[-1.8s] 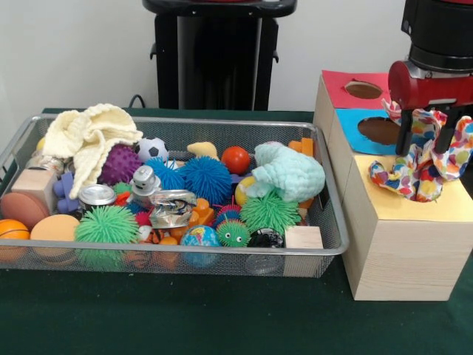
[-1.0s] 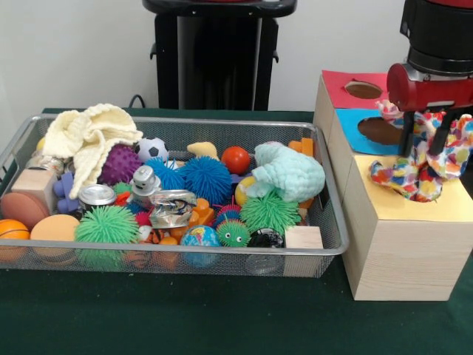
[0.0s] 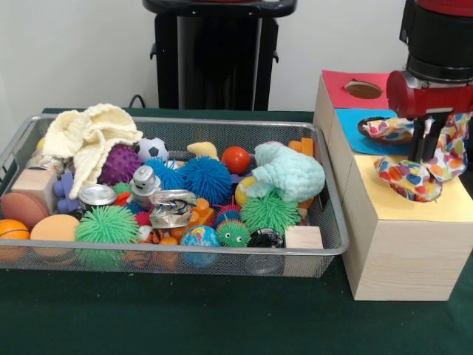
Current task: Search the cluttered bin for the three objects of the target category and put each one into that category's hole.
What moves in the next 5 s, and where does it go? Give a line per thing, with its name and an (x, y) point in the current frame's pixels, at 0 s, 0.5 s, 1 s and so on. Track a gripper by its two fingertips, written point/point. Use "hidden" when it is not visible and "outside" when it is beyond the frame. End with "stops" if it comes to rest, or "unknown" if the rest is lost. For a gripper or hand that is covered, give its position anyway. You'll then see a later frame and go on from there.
polka-dot wrapping paper: (429, 141) (413, 151) (407, 158) (408, 159) (408, 159) (408, 159) (409, 159) (409, 159) (409, 158) (411, 153) (416, 141)
crumpled polka-dot paper: (409, 179) (412, 186) (412, 195) hidden hidden hidden hidden hidden hidden hidden (407, 190)
gripper: (416, 161)/(416, 161) (408, 206)/(408, 206) (402, 240)/(402, 240) (403, 242)/(403, 242) (403, 242)/(403, 242) (402, 242)/(402, 242) (406, 242)/(403, 242) (406, 242)/(403, 242) (405, 241)/(402, 241) (405, 236)/(401, 236) (414, 197)/(404, 198)

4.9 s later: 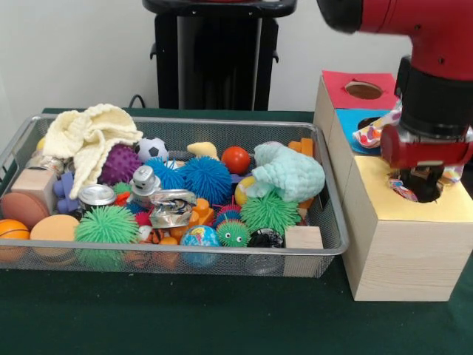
polka-dot wrapping paper: (416, 142) (419, 135) (419, 133) (419, 133) (419, 133) (419, 133) (419, 133) (419, 133) (419, 133) (419, 135) (412, 151)
gripper: (412, 211)/(403, 211) (430, 149)/(413, 150) outside/(444, 113) outside/(443, 108) (441, 106)/(410, 106) (420, 106)/(389, 107) (416, 111)/(385, 111) (417, 112)/(387, 112) (421, 112)/(391, 113) (420, 129)/(392, 130) (412, 174)/(396, 174)

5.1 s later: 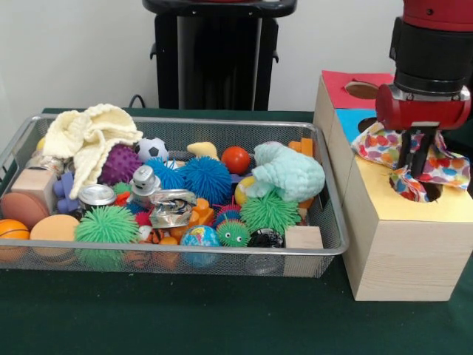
polka-dot wrapping paper: (411, 154) (408, 159) (407, 161) (413, 163) (416, 163) (416, 163) (416, 163) (416, 162) (414, 160) (411, 155) (412, 147)
crumpled polka-dot paper: (409, 187) (409, 187) (409, 188) (419, 193) (424, 195) (424, 195) (424, 195) (424, 195) (421, 193) (414, 190) (411, 188)
gripper: (412, 175)/(397, 175) (402, 185)/(402, 185) (399, 195)/(399, 195) (415, 241)/(415, 241) (414, 240)/(414, 240) (413, 239)/(413, 239) (412, 239)/(412, 239) (412, 239)/(412, 239) (410, 236)/(410, 236) (406, 222)/(398, 222) (411, 217)/(392, 216)

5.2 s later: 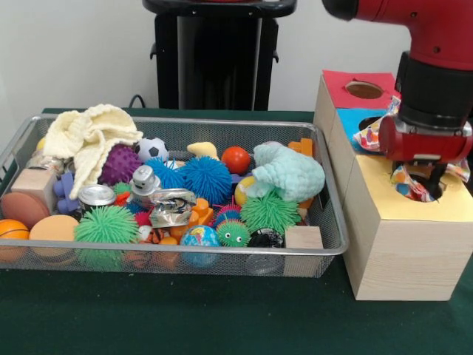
polka-dot wrapping paper: (414, 143) (416, 134) (416, 132) (416, 132) (416, 132) (416, 132) (416, 132) (416, 132) (416, 132) (416, 132) (419, 129)
gripper: (415, 207)/(394, 206) (443, 150)/(416, 150) outside/(461, 92) outside/(461, 84) (448, 89)/(419, 89) (415, 93)/(387, 92) (425, 61)/(397, 61) (440, 20)/(410, 21) (417, 55)/(387, 55) (399, 89)/(372, 89) (397, 99)/(372, 100)

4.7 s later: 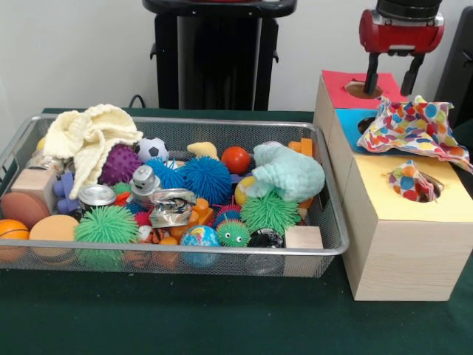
polka-dot wrapping paper: (416, 132) (421, 127) (429, 120) (433, 125) (426, 133) (426, 135) (429, 140) (433, 154) (432, 162) (428, 162) (417, 175)
gripper: (396, 95)/(370, 95) (399, 105)/(374, 106) (400, 120)/(376, 121) (404, 126)/(379, 128) (402, 143)/(376, 145) (402, 143)/(376, 145) (403, 142)/(377, 144) (430, 132)/(403, 134) (453, 123)/(424, 126) (437, 151)/(407, 153) (407, 184)/(377, 185)

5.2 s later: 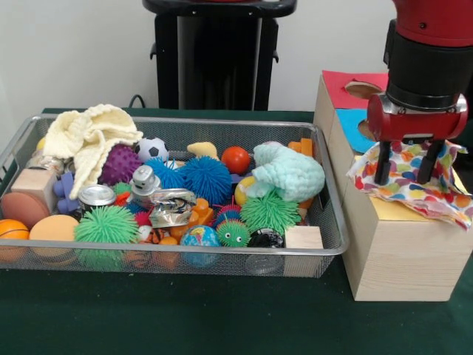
polka-dot wrapping paper: (412, 180) (426, 175) (431, 172) (431, 172) (431, 172) (431, 172) (431, 172) (434, 174) (434, 178) (429, 189) (428, 192)
gripper: (411, 182)/(382, 184) (426, 179)/(397, 181) (432, 177)/(404, 179) (432, 177)/(404, 179) (432, 177)/(404, 179) (432, 177)/(404, 179) (432, 177)/(404, 179) (418, 178)/(418, 178) (418, 178)/(418, 178) (411, 216)/(411, 216) (410, 239)/(410, 239)

